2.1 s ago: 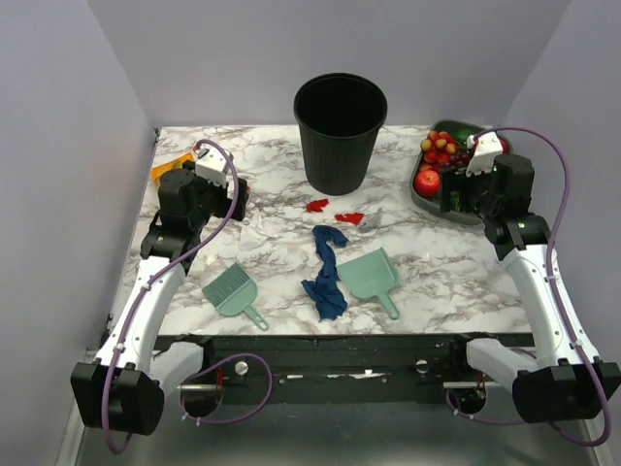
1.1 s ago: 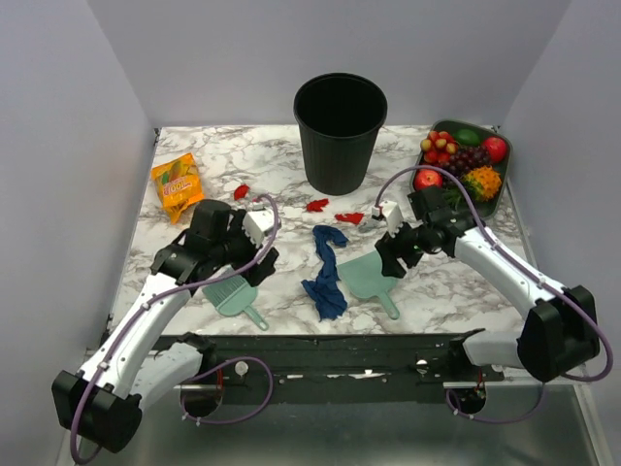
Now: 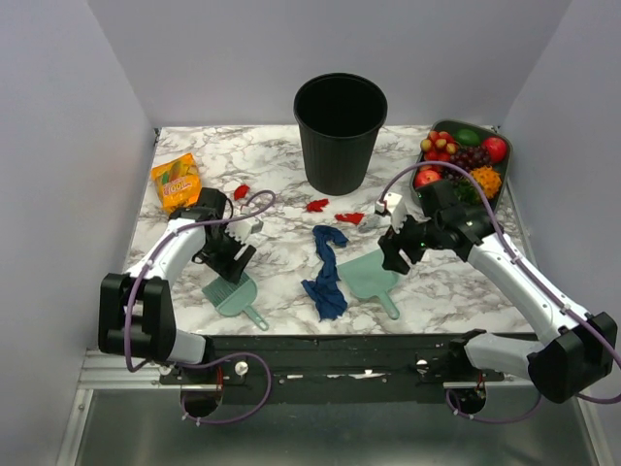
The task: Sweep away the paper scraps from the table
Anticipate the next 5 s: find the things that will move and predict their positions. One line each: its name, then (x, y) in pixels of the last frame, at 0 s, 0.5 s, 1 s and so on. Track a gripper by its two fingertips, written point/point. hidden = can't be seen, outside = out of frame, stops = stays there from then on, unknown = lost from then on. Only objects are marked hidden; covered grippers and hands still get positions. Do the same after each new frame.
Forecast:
green hand brush: (234, 294) (234, 294) (240, 300) (240, 300) (240, 300) (240, 300) (240, 299) (243, 293) (248, 285) (267, 253) (295, 228)
robot's left gripper: (220, 268)/(238, 282) (221, 273)/(235, 281) (228, 282)/(228, 282) (230, 266)/(234, 269) (222, 284)/(222, 300) (223, 301)/(218, 309) (220, 307)/(219, 309) (222, 302)/(222, 302) (227, 292)/(227, 292) (238, 255)/(238, 255) (272, 228)/(272, 228)
robot's right gripper: (383, 266)/(394, 246) (378, 260)/(388, 239) (378, 260)/(388, 239) (373, 252)/(382, 231) (372, 249)/(380, 227) (374, 255)/(382, 232) (375, 255)/(383, 232) (374, 251)/(382, 228) (366, 243)/(374, 221) (356, 240)/(363, 217) (342, 234)/(348, 215)

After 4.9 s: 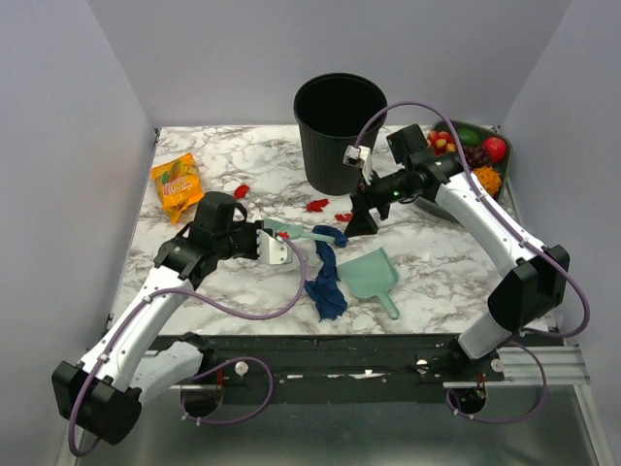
green hand brush: (292, 231) (307, 214) (314, 207) (314, 213) (318, 216) (332, 234) (330, 228) (324, 224) (324, 223) (330, 221) (333, 224)
robot's left gripper: (265, 233)/(265, 233) (291, 216)/(291, 216) (298, 211)/(298, 211) (299, 215)/(299, 215) (300, 218)/(300, 218) (305, 238)/(305, 238) (305, 233)/(305, 233) (303, 223)/(303, 223) (302, 219)/(303, 221) (311, 213)/(315, 237) (326, 221)/(327, 223)
robot's right gripper: (344, 235)/(351, 214) (337, 236)/(343, 222) (336, 236)/(342, 225) (337, 233)/(342, 224) (351, 236)/(357, 212) (364, 245)/(368, 211) (360, 235)/(362, 215) (357, 229)/(357, 217) (356, 221)/(356, 220) (359, 216)/(359, 216) (360, 218)/(360, 217)

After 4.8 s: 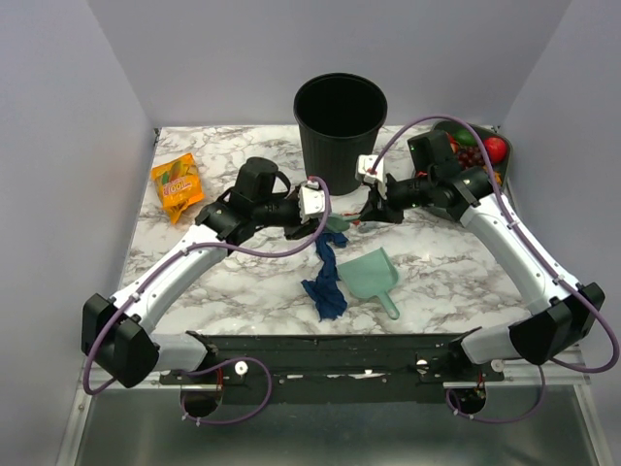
green hand brush: (333, 222) (332, 227) (332, 230) (331, 227) (330, 222) (331, 217) (333, 220) (335, 222) (357, 213) (405, 190) (439, 180)
robot's left gripper: (324, 215)/(326, 228) (327, 225)/(327, 228) (326, 226)/(326, 228) (326, 224)/(326, 226) (322, 220)/(323, 223) (323, 214)/(324, 217) (328, 212)/(328, 214) (330, 213)/(330, 215) (319, 195)/(330, 214) (341, 240)/(348, 266) (371, 285)/(371, 305)
robot's right gripper: (360, 216)/(360, 216) (360, 227)/(362, 207) (359, 235)/(358, 211) (355, 226)/(356, 201) (361, 216)/(360, 189) (358, 216)/(356, 199) (354, 212)/(354, 201) (353, 211)/(352, 206) (359, 208)/(359, 207) (430, 181)/(431, 181) (458, 180)/(459, 180)

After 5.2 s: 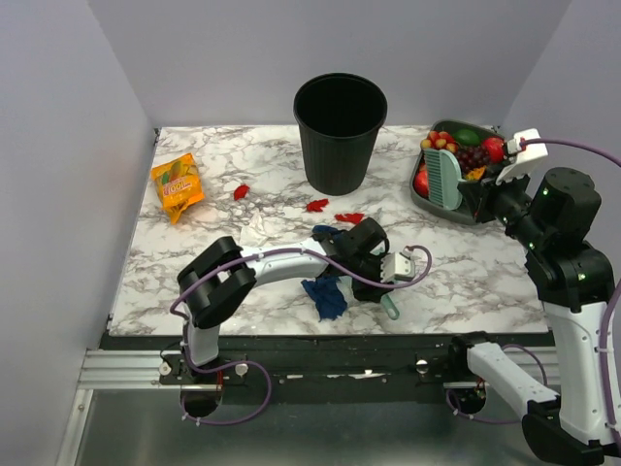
green hand brush: (447, 181) (447, 182) (441, 181) (429, 178) (414, 184) (409, 191) (408, 196) (408, 198) (407, 206) stops
green dustpan: (371, 279) (371, 279) (382, 278) (306, 263) (259, 275) (259, 272) (262, 270) (271, 265) stops
robot's left gripper: (380, 287)/(379, 302) (370, 293)/(370, 300) (369, 295)/(369, 295) (273, 279)/(273, 279) (247, 290)/(247, 290) (240, 261)/(246, 288) (237, 296)/(237, 297) (232, 263)/(238, 271) (226, 249)/(246, 264) (241, 272)/(261, 289) (244, 283)/(262, 299)
robot's right gripper: (462, 182)/(463, 182) (462, 183)/(463, 183) (456, 182)/(457, 181) (450, 174)/(451, 173) (428, 183)/(428, 182) (426, 187)/(427, 186) (424, 193)/(425, 192) (424, 194)/(424, 193) (423, 202)/(424, 202) stops

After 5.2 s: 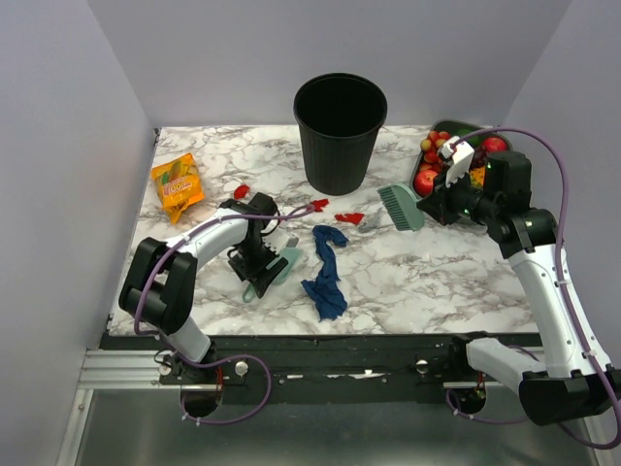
green hand brush: (405, 208) (405, 209) (405, 208) (404, 208) (404, 209) (400, 217) (372, 242) (342, 251) (340, 242) (366, 241) (359, 271)
green dustpan: (271, 265) (269, 266) (274, 273) (275, 274) (275, 274) (275, 274) (265, 288) (259, 296) (265, 297) (274, 299) (279, 303)
blue crumpled scrap: (326, 277) (326, 277) (326, 277) (326, 277) (326, 277) (326, 277) (326, 277) (326, 277) (331, 277) (342, 280) (340, 290)
robot's left gripper: (246, 282)/(263, 296) (240, 280)/(250, 293) (238, 286)/(244, 295) (239, 285)/(243, 292) (235, 280)/(246, 299) (239, 283)/(244, 292) (223, 296)/(226, 304) (215, 300)/(216, 309) (223, 301)/(224, 310) (238, 297)/(239, 306) (241, 302)/(242, 311)
robot's right gripper: (420, 202)/(421, 202) (420, 204)/(420, 203) (420, 203)/(420, 203) (420, 203)/(420, 203) (419, 204)/(419, 203) (418, 210)/(418, 210) (381, 245)/(381, 245) (345, 238)/(346, 237) (341, 233)/(341, 232) (374, 224)/(374, 224) (366, 260)/(367, 260)

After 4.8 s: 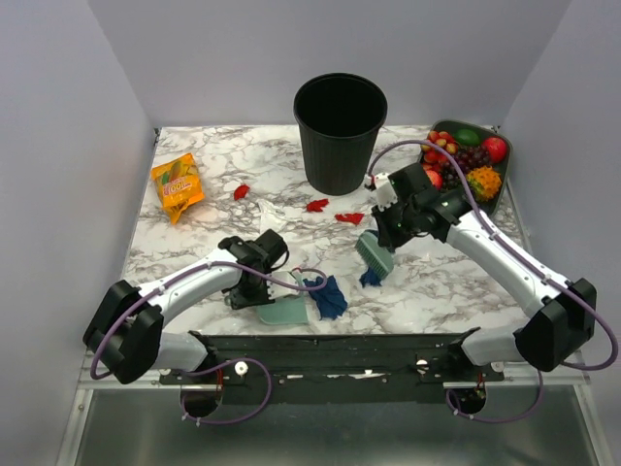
green hand brush: (376, 252) (339, 287) (328, 266) (347, 245) (340, 262) (335, 262) (345, 235) (344, 216) (357, 191) (373, 179) (396, 189)
green dustpan: (277, 300) (282, 305) (286, 302) (287, 300) (291, 296) (303, 286) (319, 273) (335, 263) (340, 255) (342, 256) (349, 241)
blue crumpled scrap: (344, 282) (329, 298) (305, 301) (308, 297) (308, 295) (311, 292) (323, 279) (335, 269) (341, 265) (344, 270) (351, 257)
robot's left gripper: (239, 300)/(240, 308) (244, 304)/(245, 313) (250, 299)/(252, 308) (251, 299)/(253, 307) (253, 298)/(255, 307) (265, 289)/(267, 297) (282, 274)/(284, 282) (294, 268)/(297, 277) (298, 261)/(300, 271) (299, 267)/(301, 276) (312, 244)/(314, 253)
robot's right gripper: (380, 243)/(381, 242) (335, 278)/(335, 277) (335, 248)/(335, 248) (356, 231)/(357, 230) (338, 250)/(338, 250) (340, 245)/(341, 244) (351, 231)/(352, 230) (355, 209)/(355, 208) (366, 186)/(367, 186) (381, 167)/(381, 167) (416, 181)/(417, 181)

